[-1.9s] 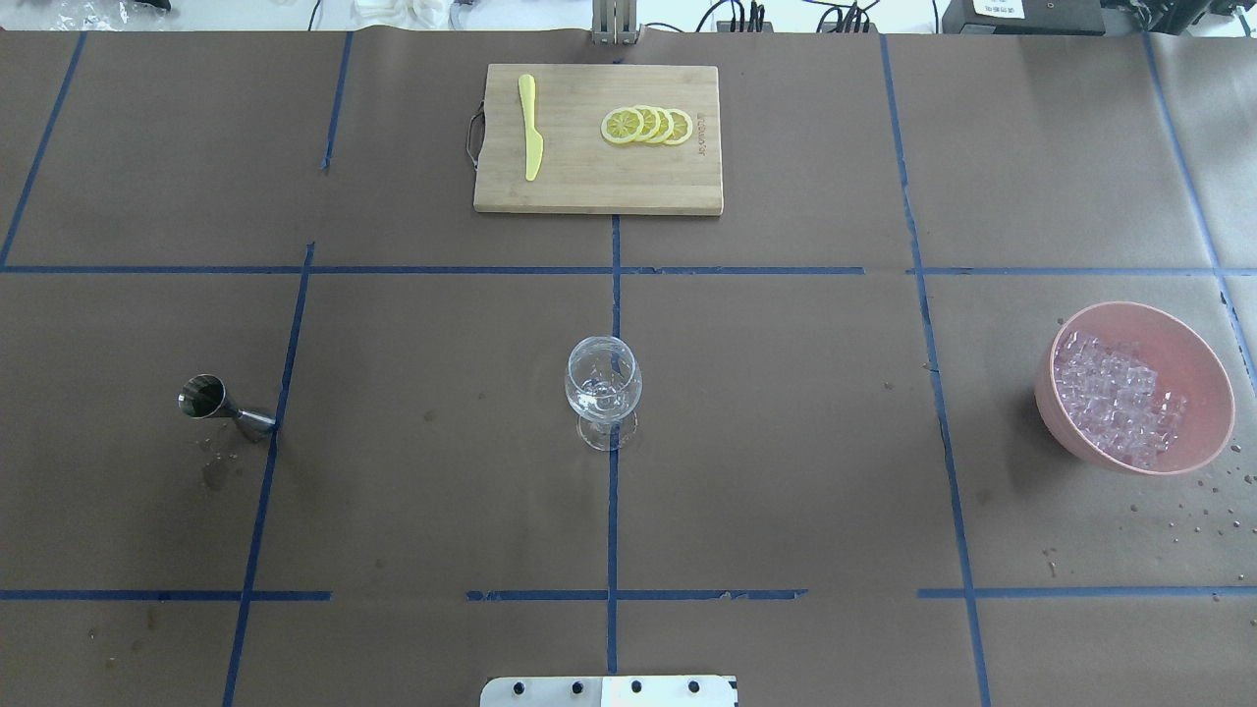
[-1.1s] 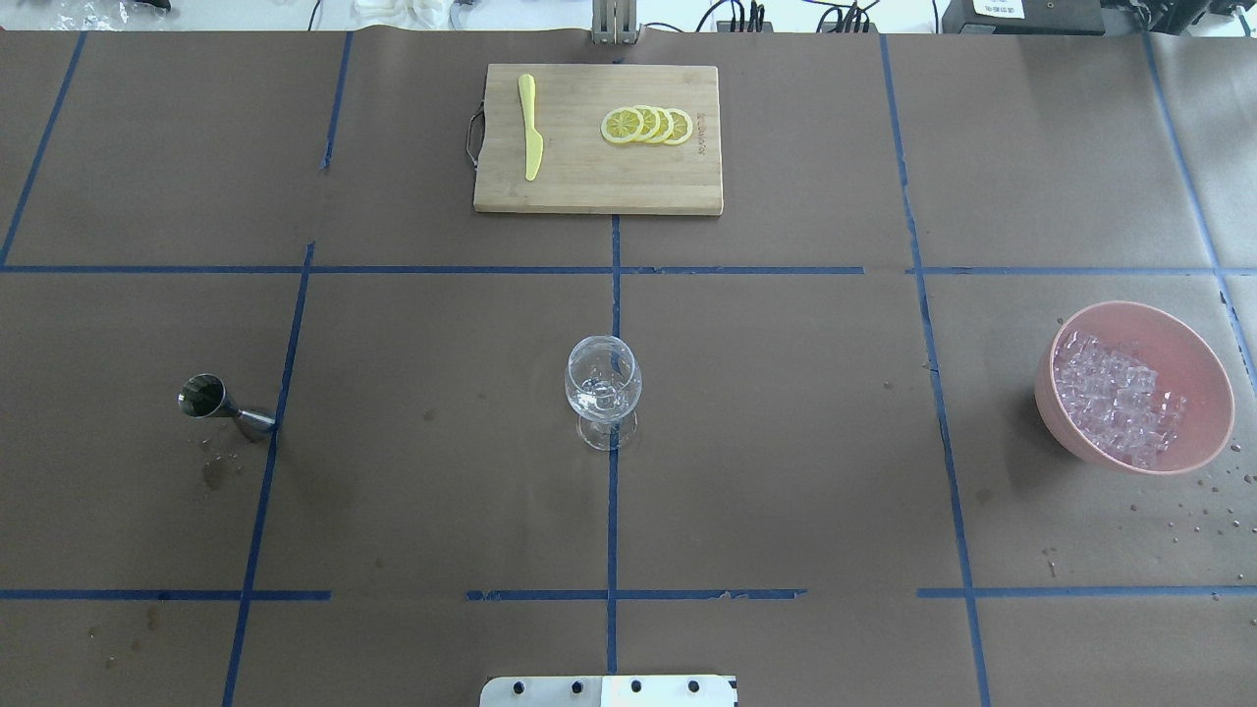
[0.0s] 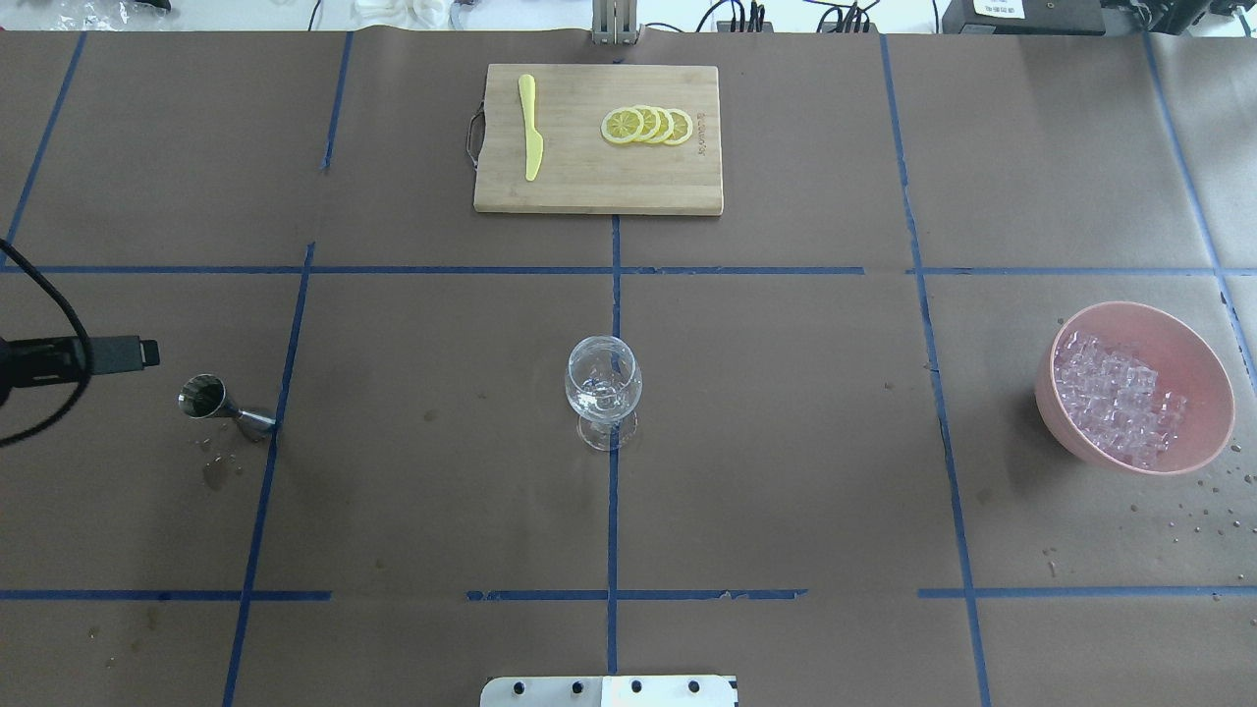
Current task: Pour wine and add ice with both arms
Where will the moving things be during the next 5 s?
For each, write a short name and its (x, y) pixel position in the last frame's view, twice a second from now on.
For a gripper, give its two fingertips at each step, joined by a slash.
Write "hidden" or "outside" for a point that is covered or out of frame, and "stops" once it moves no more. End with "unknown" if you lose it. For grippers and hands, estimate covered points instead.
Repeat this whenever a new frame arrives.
robot's left gripper: (61, 360)/(151, 353) (134, 453)/(224, 441) (148, 459)/(237, 449) (178, 438)/(260, 427) (190, 431)/(268, 417) (184, 406)/(255, 391) (189, 394)/(248, 382) (198, 396)/(252, 385) (205, 400)/(256, 390) (220, 396)/(241, 392) (227, 386)/(244, 383)

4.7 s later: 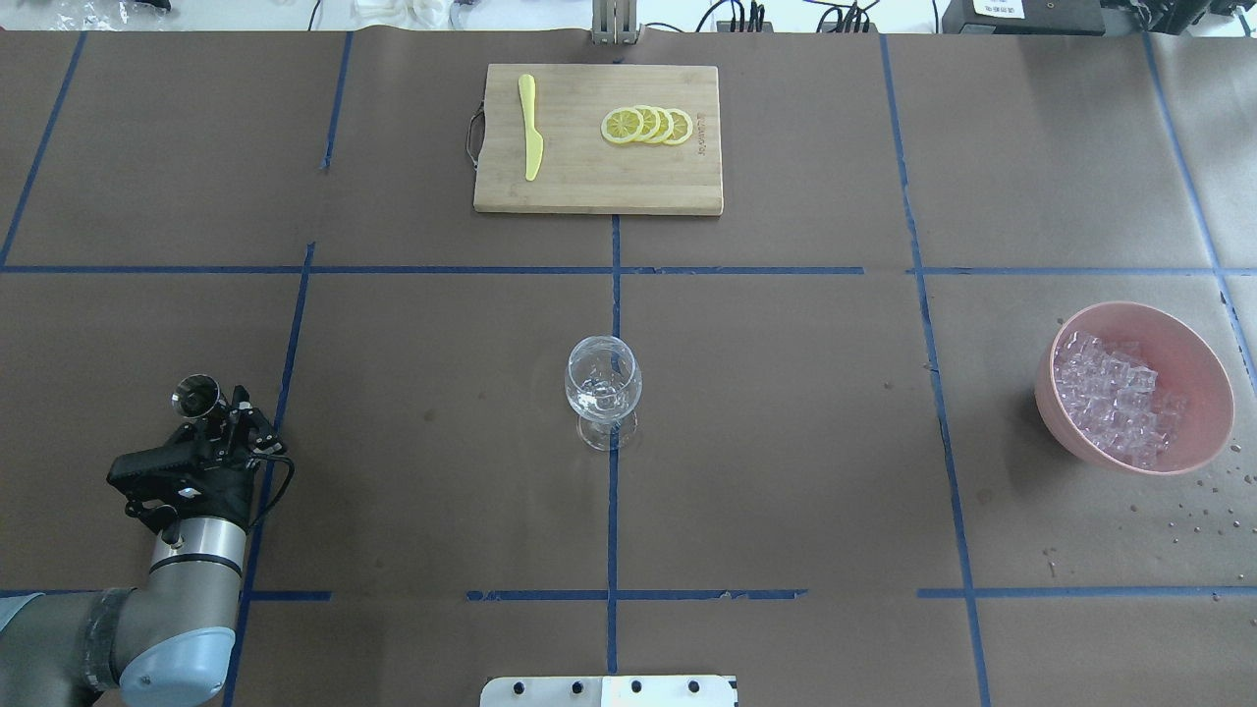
steel jigger: (220, 407) (226, 376) (232, 346) (262, 314) (314, 295) (387, 285) (442, 295) (490, 312) (526, 324) stops
robot's left gripper: (223, 394)/(241, 391) (227, 379)/(245, 375) (240, 341)/(260, 338) (277, 303)/(298, 302) (328, 285)/(350, 285) (390, 270)/(413, 272) (479, 293)/(501, 300) (507, 311)/(528, 318) (516, 312)/(537, 320) (508, 302)/(527, 313) (504, 297)/(521, 309)
robot's right gripper: outside outside outside (1244, 242)/outside (1185, 296)/outside (1167, 335)/(1245, 342) (1154, 345)/(1232, 353) stops

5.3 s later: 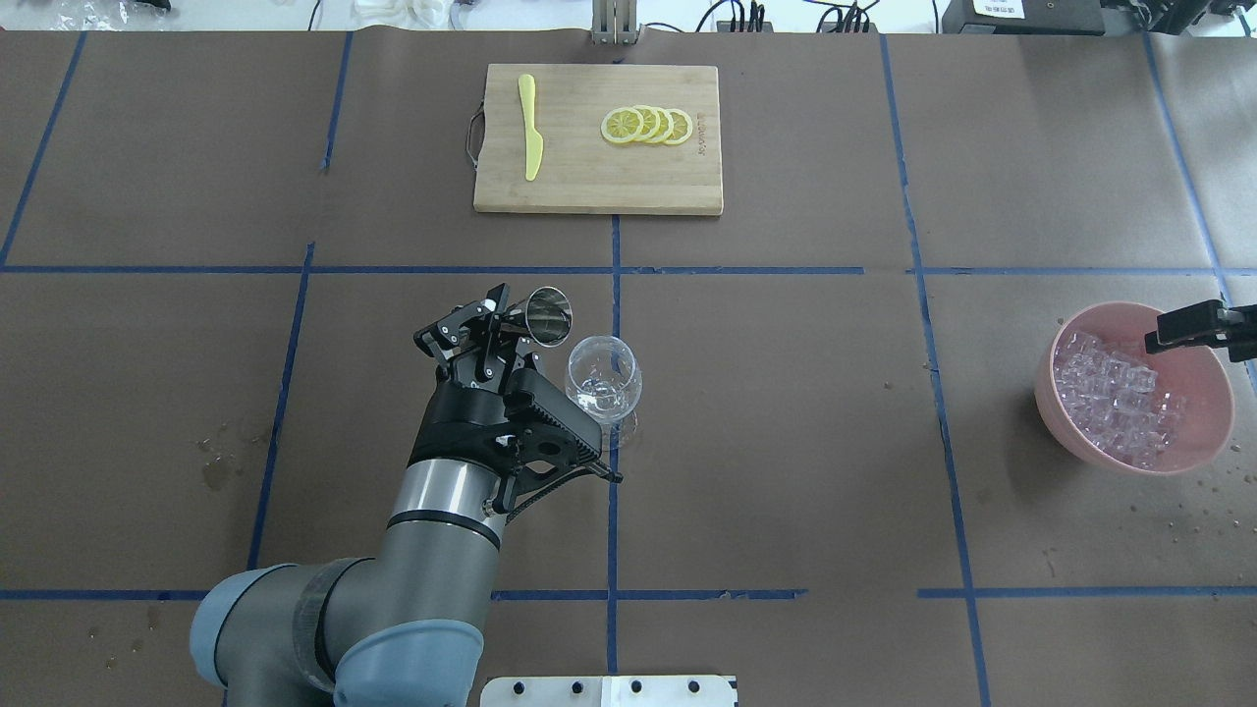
steel jigger: (519, 322) (513, 322) (508, 322) (503, 320) (505, 322) (507, 324) (513, 324) (514, 324) (513, 322) (454, 329) (328, 336)
robot's left gripper: (501, 292)/(515, 305) (496, 292)/(509, 306) (492, 291)/(503, 305) (490, 287)/(500, 301) (495, 285)/(503, 299) (500, 288)/(506, 302) (506, 288)/(510, 302) (507, 288)/(511, 301) (503, 284)/(511, 298) (443, 292)/(454, 304) (312, 299)/(330, 310)

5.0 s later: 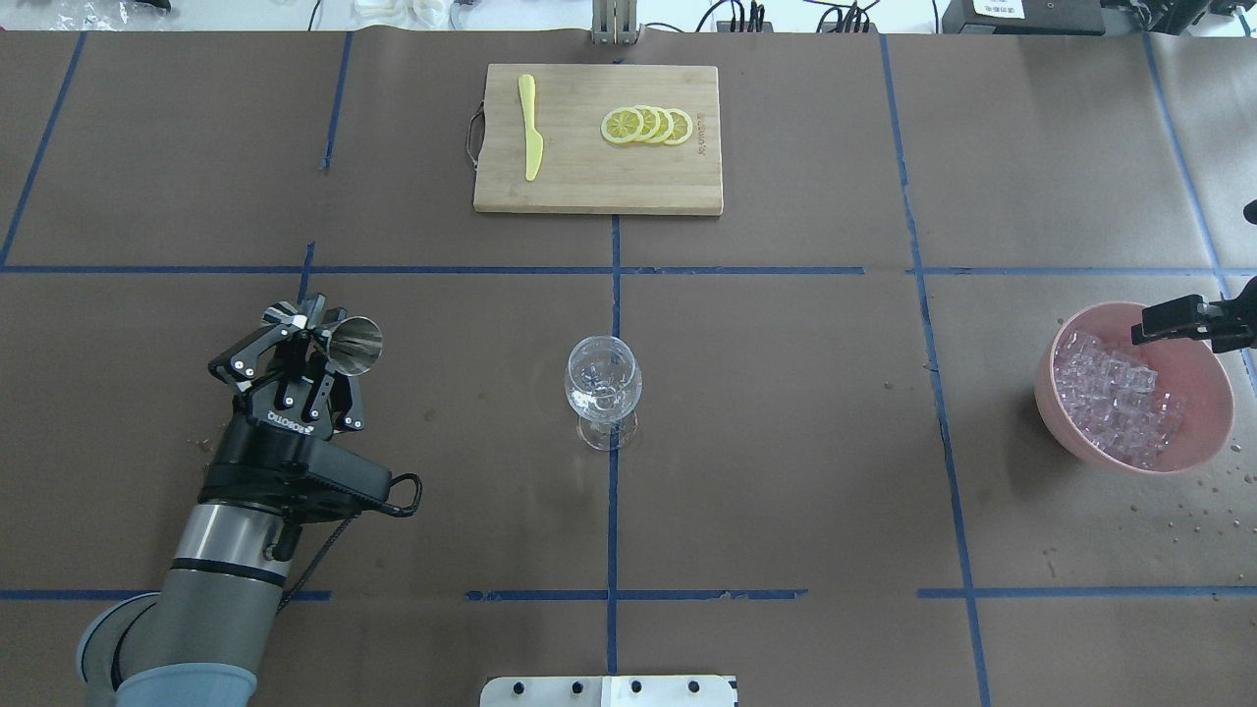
steel jigger: (330, 336) (259, 341) (250, 342) (249, 342) (249, 343) (222, 357) (190, 373) (184, 396) (230, 431) (258, 451) (229, 445)
clear ice cube: (1133, 385) (1133, 385) (1133, 385) (1133, 385) (1133, 385) (1133, 378) (1133, 369) (1132, 362) stops
robot's left gripper: (316, 299)/(333, 310) (244, 301)/(265, 312) (240, 302)/(260, 313) (239, 302)/(260, 313) (239, 303)/(260, 314) (216, 313)/(236, 323) (163, 320)/(185, 330) (192, 366)/(213, 373) (270, 408)/(287, 413) (292, 430)/(306, 432) (263, 425)/(279, 428)
robot's right gripper: (1135, 336)/(1209, 343) (1101, 355)/(1175, 362) (1102, 372)/(1166, 378) (1111, 379)/(1152, 382) (1124, 379)/(1144, 381) (1137, 373)/(1158, 375) (1133, 362)/(1154, 363) (1124, 353)/(1144, 354) stops

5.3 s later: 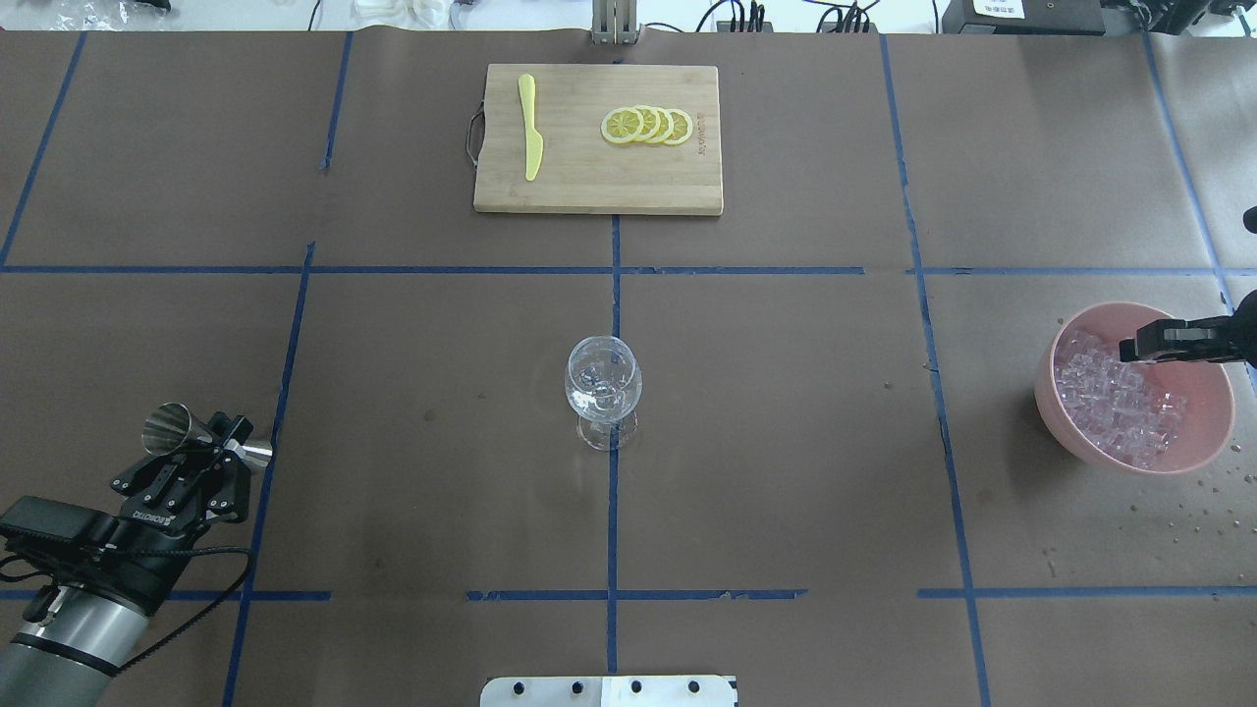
clear ice cube: (1129, 357) (1133, 352) (1136, 347) (1139, 342) (1141, 339) (1121, 321) (1063, 285) (1005, 269) (944, 276) (882, 282) (838, 295)
robot's left gripper: (230, 418)/(247, 421) (213, 413)/(230, 416) (222, 422)/(239, 425) (222, 431)/(239, 433) (222, 431)/(239, 434) (226, 432)/(243, 434) (230, 433)/(247, 435) (231, 435)/(248, 437) (231, 435)/(249, 438) (226, 433)/(252, 437) (207, 433)/(264, 440)
robot's right gripper: (1123, 350)/(1144, 351) (1124, 343)/(1144, 345) (1129, 335)/(1148, 337) (1131, 332)/(1150, 334) (1133, 331)/(1152, 333) (1117, 315)/(1136, 317) (1049, 273)/(1066, 277) (983, 251)/(1000, 258) (914, 259)/(931, 266) (866, 272)/(883, 278) (825, 285)/(843, 291)

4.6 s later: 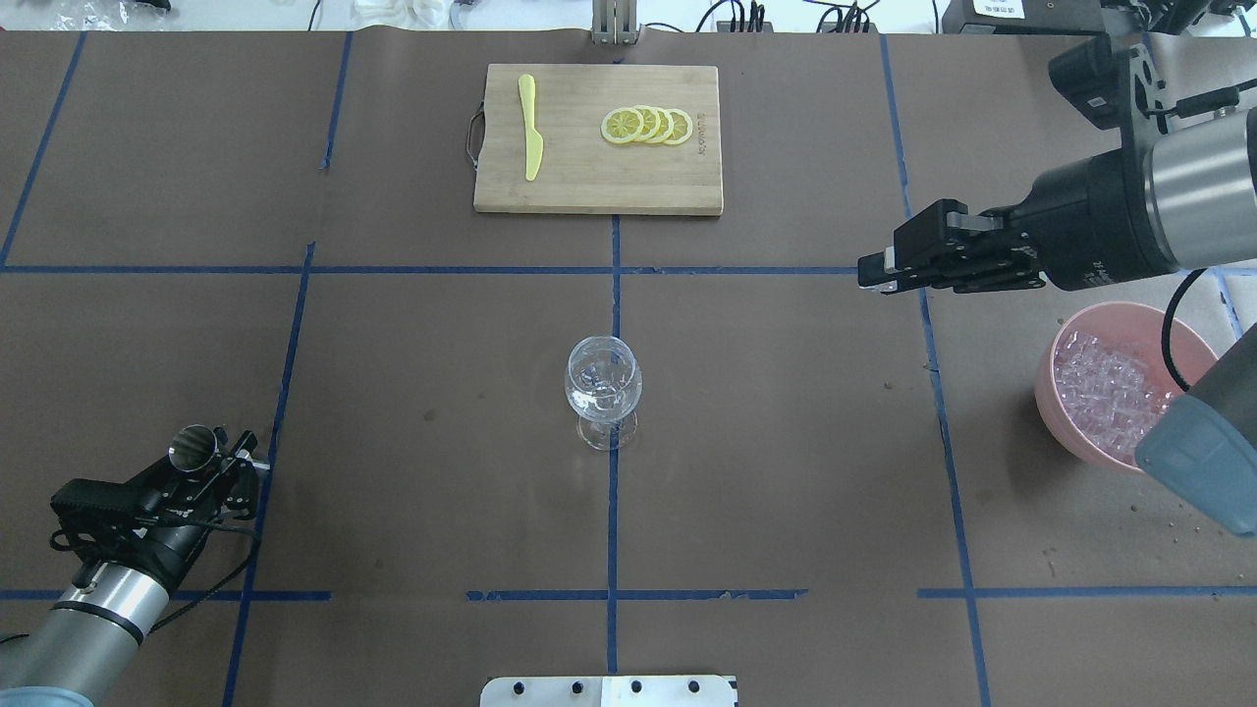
clear ice cube: (874, 283) (833, 297) (793, 308) (739, 310) (665, 344) (631, 362) (603, 378) (599, 367) (588, 360) (601, 385) (601, 387)
robot's left gripper: (225, 433)/(252, 436) (203, 434)/(269, 442) (194, 447)/(267, 461) (179, 481)/(253, 499) (138, 536)/(212, 558) (85, 582)/(164, 607) (50, 607)/(139, 633) (44, 607)/(134, 632) (39, 606)/(130, 630) (41, 593)/(131, 617) (7, 455)/(91, 493)
robot's right gripper: (860, 273)/(877, 279) (819, 288)/(837, 293) (782, 299)/(801, 304) (725, 299)/(745, 304) (652, 328)/(674, 332) (606, 389)/(629, 391) (590, 381)/(612, 384) (594, 365)/(616, 367) (579, 358)/(607, 361) (563, 345)/(636, 355) (620, 297)/(706, 313)

